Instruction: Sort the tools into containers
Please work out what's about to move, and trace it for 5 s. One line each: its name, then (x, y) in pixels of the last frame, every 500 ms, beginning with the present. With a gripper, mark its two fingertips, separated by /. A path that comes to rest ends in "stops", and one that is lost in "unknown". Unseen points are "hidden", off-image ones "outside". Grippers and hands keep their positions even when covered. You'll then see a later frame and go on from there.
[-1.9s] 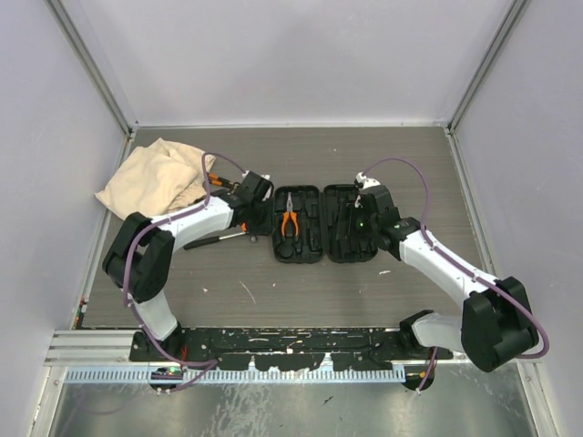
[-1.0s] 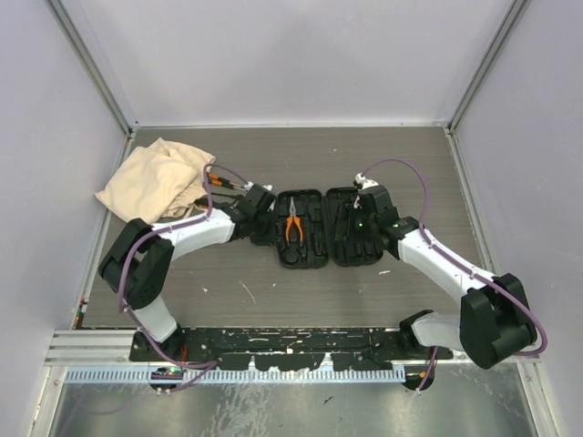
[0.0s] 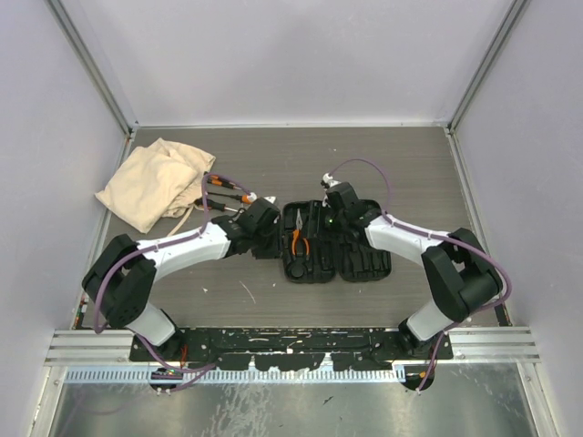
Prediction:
robot's left gripper: (277, 256)/(286, 256) (267, 251)/(284, 250) (240, 230)/(272, 228) (222, 218)/(254, 211) (226, 222)/(256, 216) (248, 248)/(269, 245) (268, 262)/(279, 261) (276, 262)/(279, 262) stops
robot's right gripper: (301, 234)/(313, 235) (298, 238)/(310, 239) (296, 238)/(307, 238) (297, 239)/(305, 239) (296, 243)/(302, 244) (296, 243)/(300, 244) (296, 244)/(301, 245) (296, 244)/(300, 245) (295, 245)/(298, 246) (292, 249)/(304, 250) (288, 242)/(304, 243)

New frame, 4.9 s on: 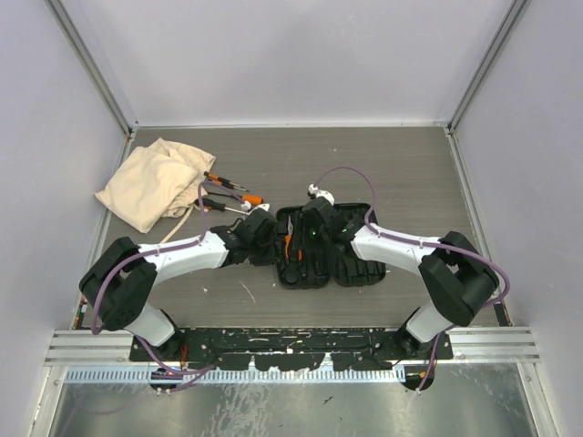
robot's left gripper: (277, 261)/(279, 261) (277, 261)/(280, 261) (278, 261)/(280, 261) (278, 261)/(281, 261) (278, 261)/(281, 260) (277, 260)/(282, 259) (269, 248)/(279, 247) (284, 246)/(286, 246) (287, 248)/(288, 248) stops
robot's right gripper: (291, 244)/(307, 245) (287, 245)/(302, 245) (287, 242)/(299, 242) (288, 242)/(299, 242) (287, 241)/(298, 240) (294, 234)/(308, 236) (306, 244)/(316, 246) (306, 246)/(311, 247) (303, 249)/(307, 250) stops

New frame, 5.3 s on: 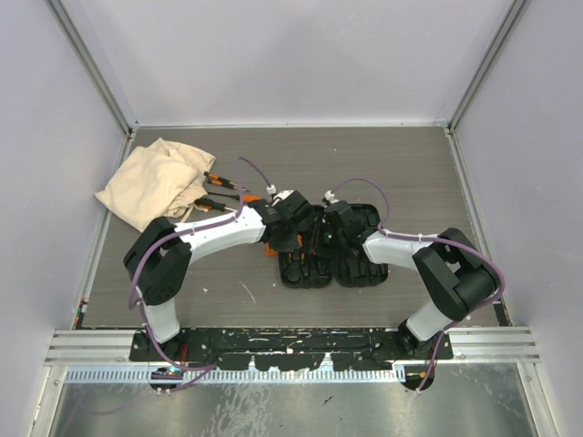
robot's left gripper: (287, 250)/(288, 250) (287, 252)/(288, 252) (287, 252)/(288, 252) (285, 251)/(286, 251) (285, 253)/(289, 253) (279, 239)/(286, 238) (281, 245)/(285, 245) (288, 235)/(292, 235) (292, 236)/(295, 236) stops

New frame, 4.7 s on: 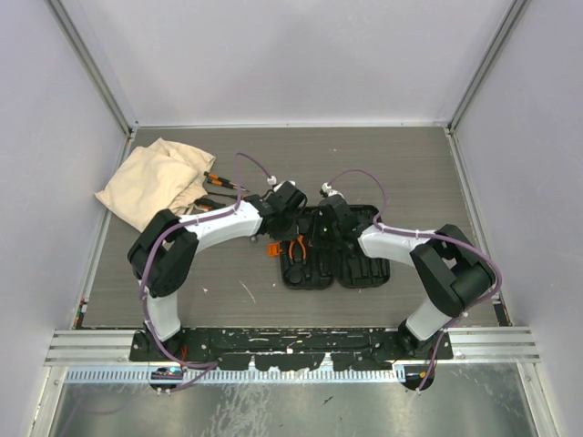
black-handled claw hammer: (221, 238) (221, 238) (221, 238) (221, 238) (221, 238) (223, 238) (225, 238) (228, 256) stops
robot's left gripper: (292, 239)/(293, 239) (291, 239)/(293, 239) (277, 201)/(289, 202) (214, 219)/(238, 219) (214, 230)/(238, 233) (219, 230)/(238, 232) (231, 232)/(240, 233) (234, 243)/(239, 243) (232, 245)/(245, 245) (230, 247)/(243, 248) (236, 248)/(241, 248)
robot's right gripper: (305, 243)/(305, 243) (307, 246)/(308, 246) (308, 222)/(317, 222) (317, 243)/(330, 242) (312, 256)/(324, 254) (311, 261)/(323, 259) stops

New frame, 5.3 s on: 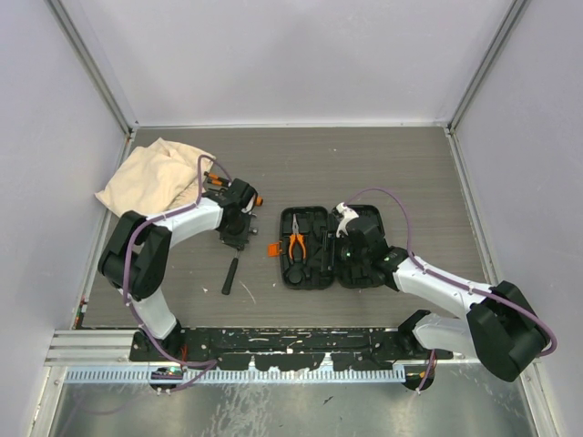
black-handled claw hammer: (237, 258) (239, 257) (260, 242) (280, 229) (292, 221) (297, 220) (311, 221) (321, 230) (317, 235) (314, 240) (312, 242)
robot's left gripper: (239, 247)/(241, 248) (240, 243)/(242, 243) (255, 223)/(257, 223) (284, 213)/(285, 213) (295, 205)/(296, 205) (295, 202)/(301, 202) (258, 203)/(276, 201) (235, 216)/(256, 215) (233, 219)/(254, 218) (233, 223)/(254, 222) (234, 226)/(255, 224)
robot's right gripper: (308, 263)/(320, 262) (308, 257)/(321, 256) (298, 249)/(308, 246) (286, 236)/(291, 229) (286, 238)/(288, 232) (286, 235)/(287, 233) (305, 229)/(309, 229) (319, 241)/(324, 240) (312, 241)/(318, 240) (314, 246)/(320, 245) (315, 249)/(321, 247)

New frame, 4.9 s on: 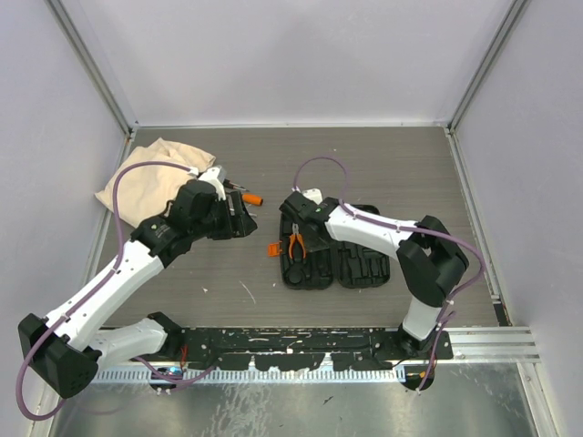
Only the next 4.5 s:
robot's left gripper: (234, 226)/(255, 224) (234, 227)/(255, 224) (237, 229)/(256, 227) (257, 223)/(273, 222) (295, 213)/(309, 214) (308, 211)/(315, 212) (311, 212)/(316, 212) (311, 215)/(315, 216) stops
robot's right gripper: (315, 248)/(321, 247) (308, 247)/(320, 244) (315, 235)/(329, 233) (323, 241)/(331, 242) (318, 256)/(324, 256) (320, 255)/(326, 255) (321, 257)/(327, 258) (321, 258)/(327, 259) (320, 258)/(326, 259) (316, 248)/(322, 249)

